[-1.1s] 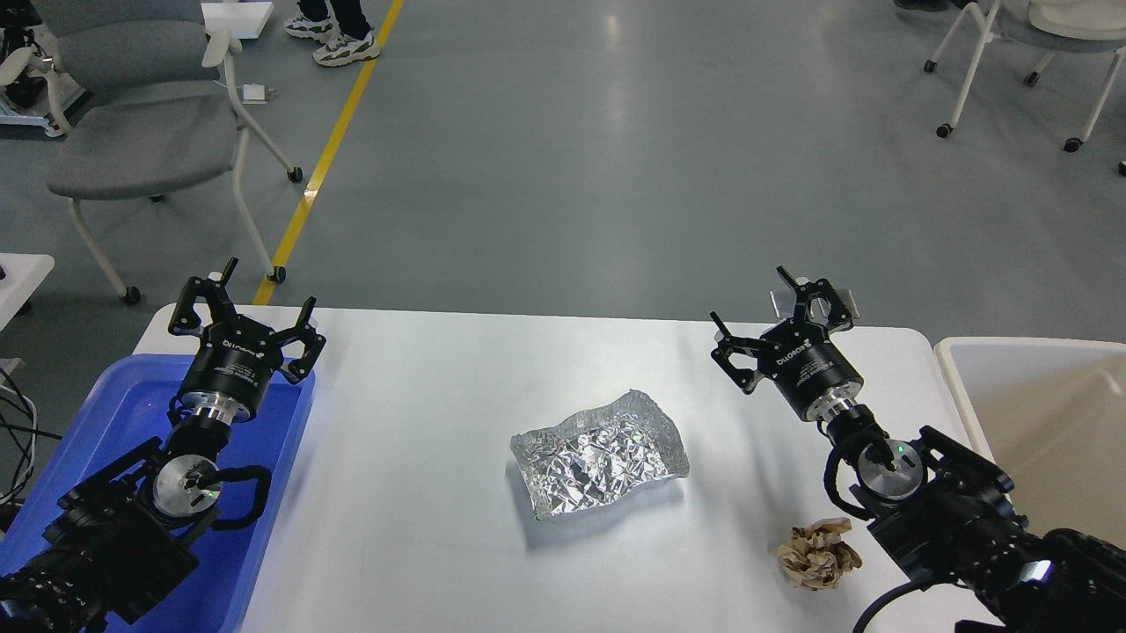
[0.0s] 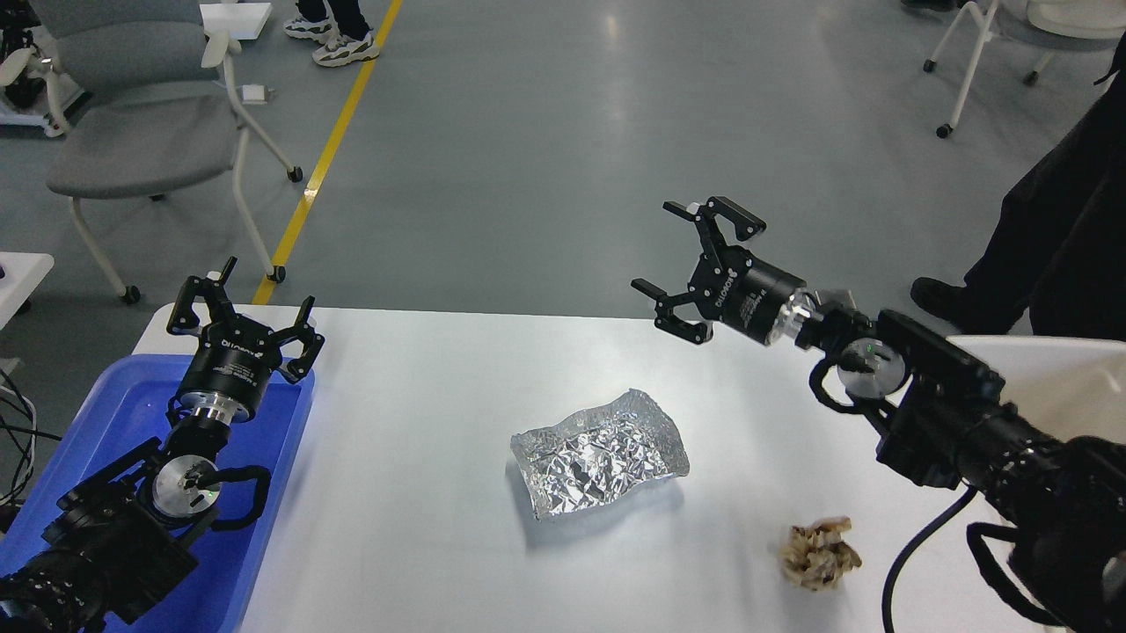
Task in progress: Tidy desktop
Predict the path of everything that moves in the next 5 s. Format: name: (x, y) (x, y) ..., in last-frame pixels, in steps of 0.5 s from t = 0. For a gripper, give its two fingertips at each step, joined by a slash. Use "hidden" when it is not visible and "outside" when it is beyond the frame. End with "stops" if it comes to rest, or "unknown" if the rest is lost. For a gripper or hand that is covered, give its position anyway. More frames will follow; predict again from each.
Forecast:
crumpled aluminum foil tray: (600, 455) (600, 455) (600, 455) (600, 455) (600, 455) (600, 455) (599, 456) (594, 457) (590, 458) (603, 447) (637, 401)
robot's right gripper: (677, 204)/(643, 272) (575, 223)/(604, 282) (619, 328)/(677, 323) (608, 401)/(664, 384) (635, 424)/(690, 412) (629, 426)/(683, 418) (619, 432)/(669, 425) (640, 432)/(640, 432) (646, 431)/(646, 431) (658, 419)/(658, 419) (695, 372)/(695, 372)

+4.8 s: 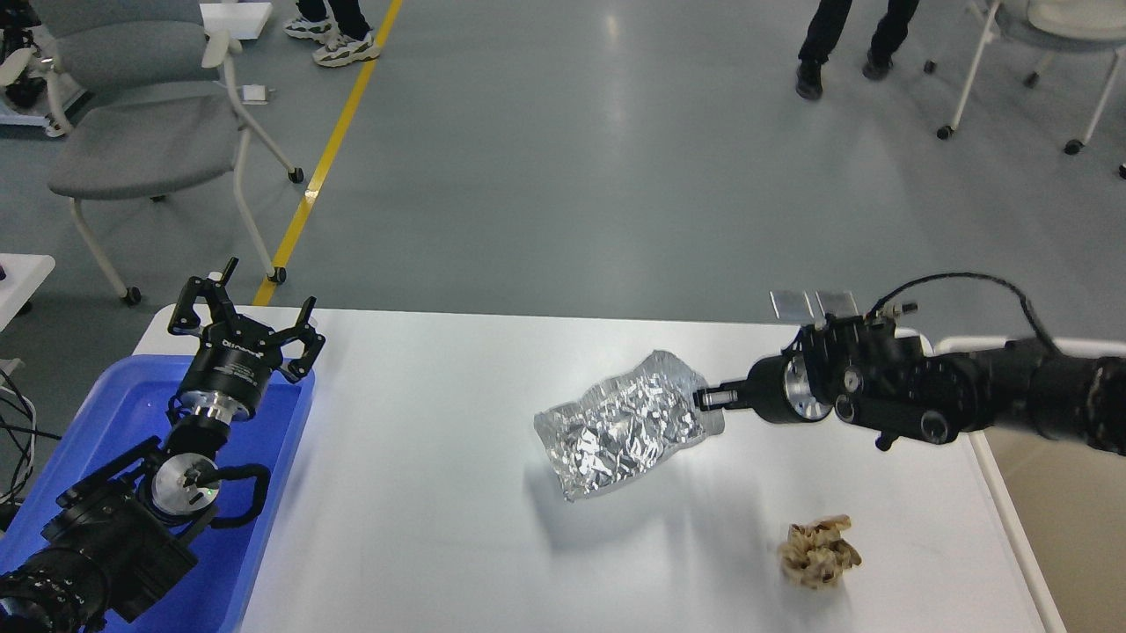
crumpled aluminum foil tray: (628, 426) (656, 348) (687, 270) (952, 195) (1096, 206) (1123, 276) (1120, 386) hidden hidden hidden hidden
robot's right gripper: (681, 396)/(681, 396) (718, 312)/(718, 312) (762, 219)/(762, 219) (996, 169)/(996, 169) outside outside outside outside outside outside/(1124, 370) (1022, 128)/(951, 192)

